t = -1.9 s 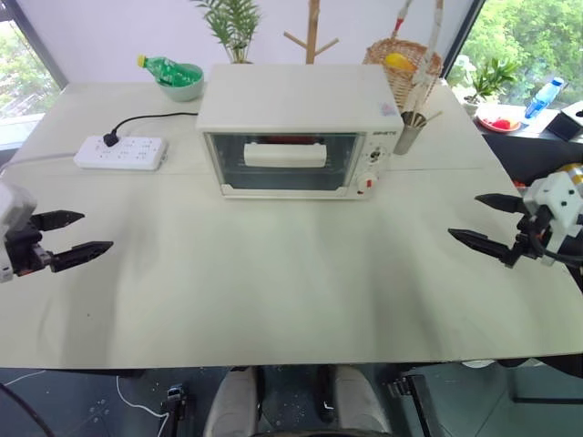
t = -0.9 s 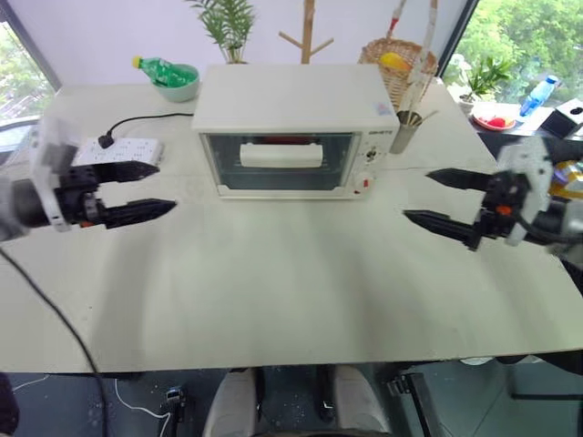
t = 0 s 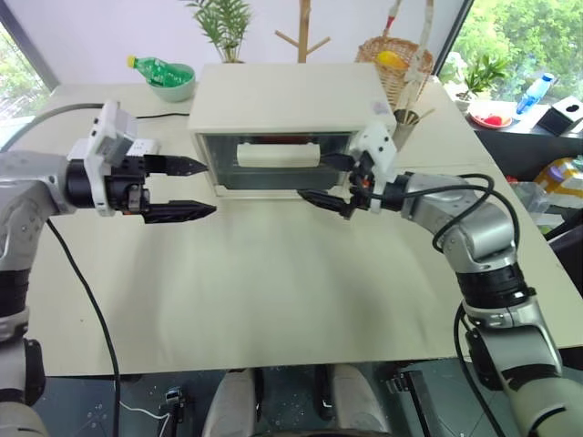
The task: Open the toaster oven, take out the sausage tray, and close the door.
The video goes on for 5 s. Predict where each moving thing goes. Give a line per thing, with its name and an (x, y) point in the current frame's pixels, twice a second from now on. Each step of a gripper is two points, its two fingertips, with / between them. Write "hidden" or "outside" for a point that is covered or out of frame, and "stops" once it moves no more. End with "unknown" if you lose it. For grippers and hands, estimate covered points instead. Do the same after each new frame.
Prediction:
glass oven door with white handle: (282, 165) (274, 174) (275, 189) (276, 199) (277, 211) (279, 226) stops
left gripper: (209, 168)/(217, 208) (204, 145)/(218, 183) (225, 143)/(232, 166) (240, 174)/(237, 179) (245, 202)/(241, 206) (252, 229)/(248, 232) (218, 210)/(213, 214) (193, 201)/(206, 217) (189, 195)/(209, 217) (189, 187)/(212, 214) (189, 180)/(215, 210)
right gripper: (318, 159)/(296, 191) (311, 178)/(284, 215) (310, 200)/(285, 238) (319, 211)/(294, 250) (354, 226)/(336, 270) (359, 203)/(337, 246) (330, 177)/(309, 217) (302, 166)/(281, 202) (287, 163)/(272, 194) (275, 161)/(267, 186) (263, 158)/(262, 179)

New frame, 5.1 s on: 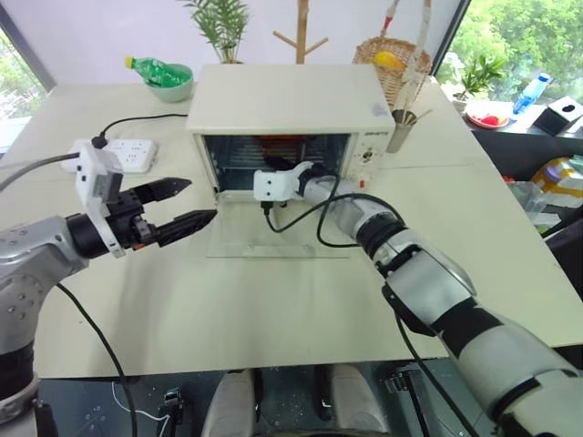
glass oven door with white handle: (278, 229) (284, 239) stops
ridged metal tray: (277, 151) (275, 162) (278, 168) (284, 192) (288, 214) (289, 226) (285, 225) (282, 225) (282, 224) (282, 224) (273, 222)
red sausage: (283, 137) (279, 148) (283, 156) (292, 179) (302, 199) (304, 206) (301, 204) (299, 204) (302, 207) (305, 210) (312, 224)
red sausage: hidden hidden (272, 147) (276, 172) (275, 189) (271, 195) (267, 195) (264, 196) (268, 202) (272, 208) (266, 208)
left gripper: (192, 182)/(218, 212) (200, 170)/(225, 200) (212, 155)/(228, 187) (216, 158)/(231, 189) (215, 165)/(230, 195) (214, 183)/(226, 209) (216, 216)/(217, 229) (233, 235)/(226, 241) (243, 230)/(238, 236) (253, 225)/(250, 230) (250, 222)/(247, 228)
right gripper: (264, 159)/(263, 178) (261, 173)/(262, 178) (265, 183)/(266, 188) (272, 209)/(274, 215) (281, 231)/(284, 237) (285, 244)/(287, 249) (282, 243)/(285, 249) (280, 243)/(282, 249) (279, 243)/(282, 249) (279, 243)/(282, 249) (289, 225)/(289, 259)

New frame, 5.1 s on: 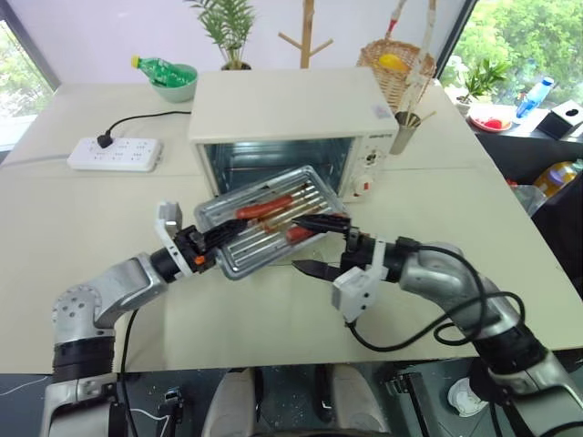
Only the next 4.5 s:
glass oven door with white handle: (284, 235) (284, 235) (284, 235) (284, 227) (285, 210) (287, 170) (291, 170) (291, 170) (288, 170) (274, 171)
ridged metal tray: (271, 221) (220, 244) (146, 265) (111, 262) (113, 258) (138, 259) (251, 264) (290, 269) (297, 272) (289, 271)
red sausage: (314, 228) (269, 243) (206, 253) (177, 245) (180, 242) (200, 247) (293, 271) (326, 286) (332, 284) (322, 285)
red sausage: (264, 208) (211, 229) (140, 251) (105, 251) (114, 251) (165, 272) (256, 281) (286, 288) (295, 287) (286, 287)
left gripper: (249, 222)/(246, 228) (195, 246)/(193, 252) (124, 276)/(123, 282) (91, 277)/(91, 284) (94, 272)/(94, 278) (118, 269)/(118, 275) (223, 261)/(220, 267) (260, 260)/(256, 263) (269, 254)/(264, 260) (223, 249)/(214, 261)
right gripper: (291, 220)/(291, 262) (383, 194)/(363, 238) (388, 217)/(380, 232) (361, 226)/(363, 230) (339, 215)/(341, 219) (343, 193)/(345, 197) (389, 275)/(390, 280) (407, 257)/(399, 311) (408, 249)/(395, 300) (400, 244)/(387, 293)

